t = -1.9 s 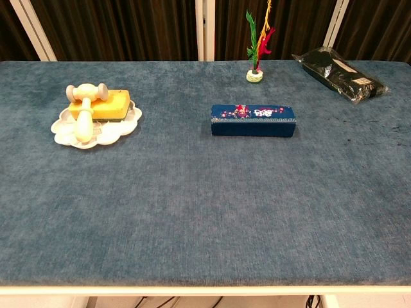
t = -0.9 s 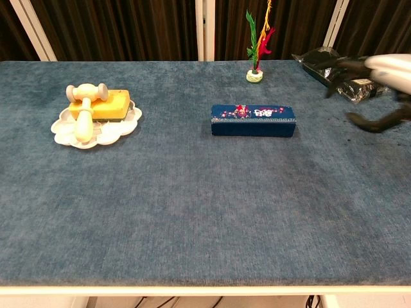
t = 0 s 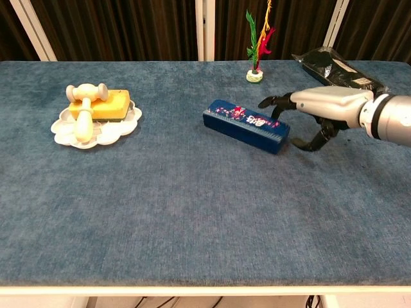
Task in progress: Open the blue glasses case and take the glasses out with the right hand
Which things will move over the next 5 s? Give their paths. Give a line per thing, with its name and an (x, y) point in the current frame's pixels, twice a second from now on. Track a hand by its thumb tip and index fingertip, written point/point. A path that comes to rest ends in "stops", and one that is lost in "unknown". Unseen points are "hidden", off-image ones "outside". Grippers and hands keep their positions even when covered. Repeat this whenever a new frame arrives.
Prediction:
blue glasses case: (246, 126) (235, 131) (233, 132) (234, 132) (247, 136) (250, 137) (250, 137) (250, 137) (250, 136) (251, 135) (254, 134)
right robot hand: (292, 141)/(274, 119) (250, 158)/(223, 132) (237, 127)/(218, 107) (246, 120)/(235, 106) (275, 133)/(259, 117) (268, 138)/(251, 116) (259, 144)/(238, 110) (254, 138)/(238, 113) (255, 138)/(240, 115) (257, 135)/(244, 117) (258, 128)/(250, 116)

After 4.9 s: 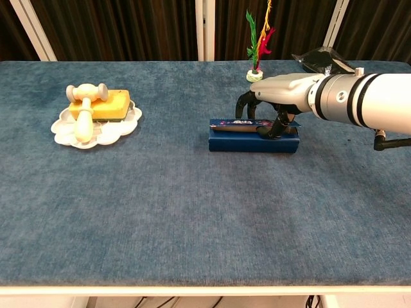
blue glasses case: (254, 135) (253, 129) (252, 127) (252, 127) (270, 127) (281, 126) (281, 126) (254, 132) (201, 154) (191, 159) (198, 152)
wire-framed glasses: hidden hidden hidden hidden hidden hidden (290, 133) (265, 138) (220, 153) (211, 156) (217, 146)
right robot hand: (258, 130)/(250, 119) (255, 118)/(246, 104) (249, 108)/(234, 73) (221, 156)/(194, 121) (259, 156)/(230, 121) (309, 137)/(284, 110) (348, 114)/(330, 107) (311, 119)/(298, 115) (238, 129)/(221, 106) (207, 168)/(168, 118) (214, 179)/(166, 114)

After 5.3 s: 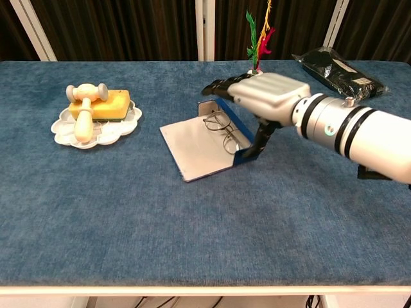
blue glasses case: (209, 141) (216, 134) (219, 135) (231, 138) (242, 139) (242, 142) (242, 146) (242, 146) (242, 146) (243, 144) (245, 138)
wire-framed glasses: (226, 132) (229, 123) (231, 123) (236, 122) (241, 123) (239, 125) (234, 128) (234, 128) (234, 128) (235, 128) (236, 125)
right robot hand: (243, 155)/(204, 93) (260, 130)/(229, 68) (245, 142)/(215, 83) (259, 128)/(236, 83) (244, 114)/(230, 91) (226, 126)/(216, 108) (232, 117)/(217, 103) (241, 118)/(223, 107) (238, 119)/(226, 112) (235, 118)/(225, 113) (235, 111)/(226, 106)

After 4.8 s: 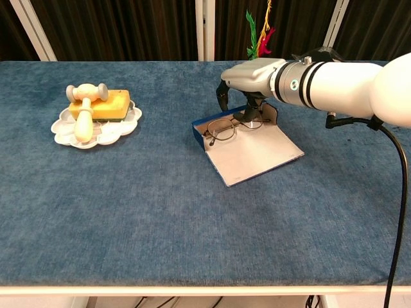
blue glasses case: (245, 142) (244, 132) (243, 127) (242, 129) (241, 130) (241, 130) (239, 130) stops
wire-framed glasses: (236, 126) (237, 122) (241, 126) (247, 136) (247, 135) (247, 135) (245, 134) (247, 137) (223, 148) (186, 184) (180, 192)
right robot hand: (234, 116)/(225, 112) (236, 104)/(227, 97) (237, 100)/(228, 91) (238, 107)/(226, 84) (249, 121)/(235, 99) (252, 132)/(241, 122) (247, 131)/(243, 128) (247, 132)/(243, 129) (226, 144)/(221, 141) (195, 179)/(161, 154) (281, 123)/(245, 68)

